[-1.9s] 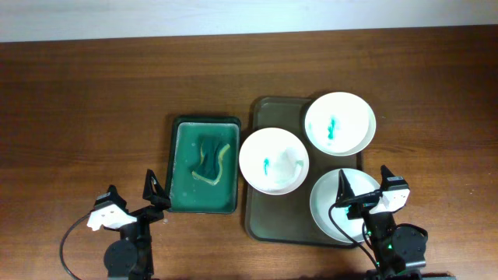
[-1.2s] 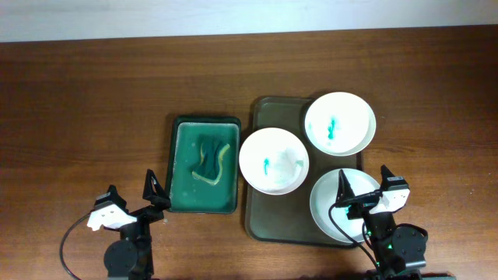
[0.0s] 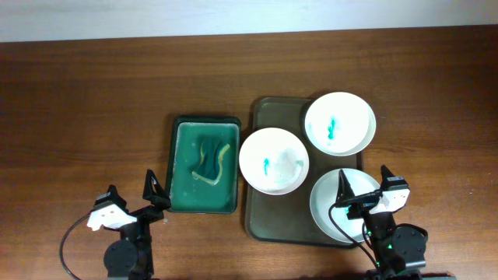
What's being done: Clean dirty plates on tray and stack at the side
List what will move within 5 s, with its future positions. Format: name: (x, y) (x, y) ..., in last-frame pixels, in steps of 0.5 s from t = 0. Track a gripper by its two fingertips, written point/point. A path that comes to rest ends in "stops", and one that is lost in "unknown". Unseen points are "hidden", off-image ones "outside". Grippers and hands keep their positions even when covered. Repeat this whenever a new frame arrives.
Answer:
green and yellow sponge: (211, 160) (211, 160) (211, 160) (211, 160) (211, 160) (212, 166) (212, 165) (213, 164) (213, 166) (210, 165) (215, 150)
robot's left gripper: (114, 187)/(149, 172) (117, 185)/(152, 172) (107, 179)/(144, 165) (118, 149)/(160, 134) (201, 160)/(213, 160) (198, 153)/(227, 155) (210, 151)/(220, 151) (198, 157)/(217, 157) (214, 173)/(214, 173) (204, 167)/(217, 168) (213, 144)/(213, 144)
robot's right gripper: (341, 171)/(380, 167) (342, 170)/(381, 165) (341, 172)/(381, 162) (327, 147)/(365, 143) (323, 155)/(345, 154) (323, 156)/(345, 155) (323, 156)/(345, 155) (323, 156)/(345, 155) (323, 156)/(344, 155) (324, 161)/(344, 163) (314, 165)/(324, 166)

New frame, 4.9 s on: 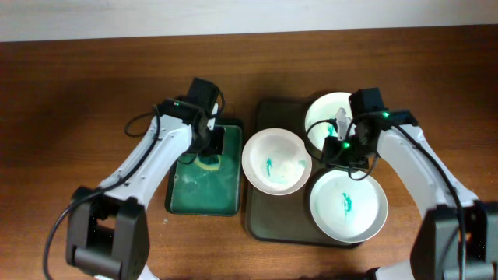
green and yellow sponge: (209, 152) (238, 140) (271, 149) (299, 164) (294, 164) (270, 158) (282, 157) (302, 165) (285, 155) (227, 138) (213, 148)
pinkish white plate: (276, 162) (286, 159) (291, 159) (293, 159) (290, 158) (285, 156) (290, 155) (292, 155) (287, 154) (284, 154) (294, 146)
cream white plate: (340, 124) (344, 122) (346, 122) (348, 121) (347, 121) (346, 121) (351, 120) (355, 120) stops
robot's left gripper: (210, 153)/(210, 153) (225, 140)/(225, 140) (278, 156)/(278, 156) (304, 163)/(304, 163) (313, 172)/(313, 172) (266, 155)/(266, 155) (288, 146)/(288, 146) (316, 167)/(316, 167) (286, 157)/(286, 157) (223, 117)/(223, 117) (209, 153)/(218, 152)
robot's right gripper: (319, 164)/(329, 166) (315, 162)/(315, 162) (320, 161)/(320, 161) (324, 161)/(324, 161) (323, 163)/(324, 163) (318, 161)/(319, 161) (322, 161)/(322, 161) (326, 162)/(326, 162) (319, 161)/(319, 161) (316, 155)/(317, 155) (337, 140)/(337, 140)

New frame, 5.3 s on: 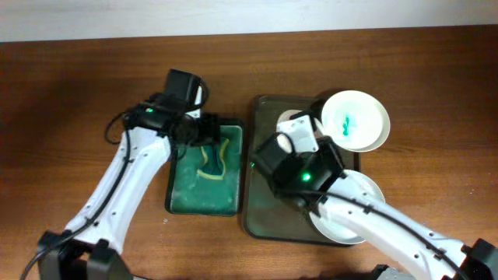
pinkish white plate: (302, 140) (298, 139) (297, 138) (301, 138) (305, 136) (302, 132) (379, 144) (434, 158) (427, 166) stops
cream white plate: (355, 121) (355, 121) (355, 121) (355, 121) (355, 121) (355, 121) (355, 121) (355, 121) (354, 121) (349, 123) (305, 146)
robot's right gripper: (329, 139)/(329, 139) (320, 138)/(320, 138) (319, 136)/(319, 136) (322, 135)/(322, 135) (322, 129)/(322, 129) (323, 127)/(323, 127) (414, 133)/(414, 133) (453, 181)/(461, 194) (383, 113)/(406, 119) (381, 127)/(382, 128) (335, 148)/(336, 148)

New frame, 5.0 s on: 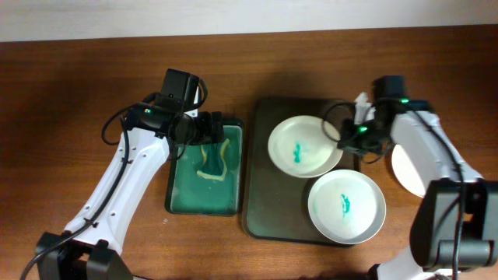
green and yellow sponge: (212, 158) (212, 158) (215, 160) (215, 161) (215, 162) (216, 151) (222, 134) (257, 121) (283, 139) (277, 151) (296, 152)
robot's left gripper: (181, 135)/(219, 130) (182, 136)/(220, 131) (222, 149)/(222, 149) (209, 164)/(225, 165) (210, 169)/(217, 169) (216, 166)/(217, 166) (221, 128)/(221, 128) (267, 113)/(267, 113) (303, 145)/(303, 145) (279, 153)/(279, 153) (312, 151)/(312, 151)
robot's right gripper: (339, 146)/(340, 146) (333, 141)/(346, 144) (329, 144)/(343, 144) (329, 145)/(343, 145) (329, 145)/(343, 145) (329, 145)/(343, 145) (337, 137)/(351, 138) (332, 147)/(336, 148) (332, 155)/(332, 155) stops

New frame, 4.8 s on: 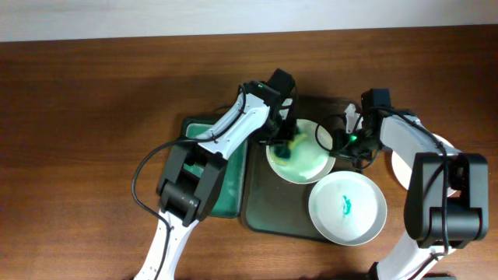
green and yellow sponge: (287, 147) (314, 161) (273, 149) (246, 134) (208, 141) (223, 159) stops
cream white plate: (300, 152) (300, 152) (296, 149) (297, 151) (299, 152) (300, 151) (310, 142) (312, 137) (310, 133) (310, 130) (309, 127)
robot's left gripper: (290, 146)/(290, 146) (315, 163)/(315, 163) (271, 143)/(271, 143) (251, 128)/(251, 128) (212, 135)/(212, 135) (212, 156)/(234, 157) (204, 159)/(239, 160) stops
robot's right gripper: (331, 155)/(331, 155) (331, 155)/(332, 155) (328, 155)/(328, 155) (329, 155)/(329, 155) (330, 157)/(330, 157) (330, 153)/(330, 153) (348, 140)/(348, 140) (341, 133)/(342, 133) (339, 130)/(340, 130) (343, 119)/(344, 119) (336, 121)/(336, 121)

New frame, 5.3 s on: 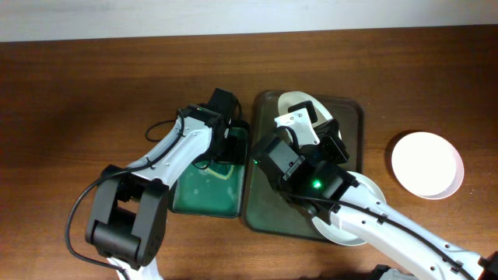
cream white plate: (309, 125) (313, 122) (378, 130) (424, 153) (427, 165) stops
bluish white plate: (348, 208) (348, 208) (348, 208) (348, 208) (348, 208) (347, 195) (336, 182) (319, 174) (305, 167) stops
robot's left gripper: (204, 159)/(239, 160) (204, 159)/(239, 160) (204, 159)/(239, 160) (204, 159)/(239, 160) (204, 159)/(239, 160) (204, 159)/(239, 160) (204, 159)/(239, 160) (192, 153)/(227, 158) (220, 140)/(239, 142) (220, 153)/(225, 153) (214, 173)/(227, 175)
robot's right gripper: (335, 122)/(335, 122) (335, 122)/(335, 122) (395, 137)/(395, 138) (450, 179)/(460, 194) (403, 168)/(421, 181) (380, 210)/(384, 213) (349, 176)/(350, 176) (337, 159)/(346, 161) (337, 152)/(346, 153) stops

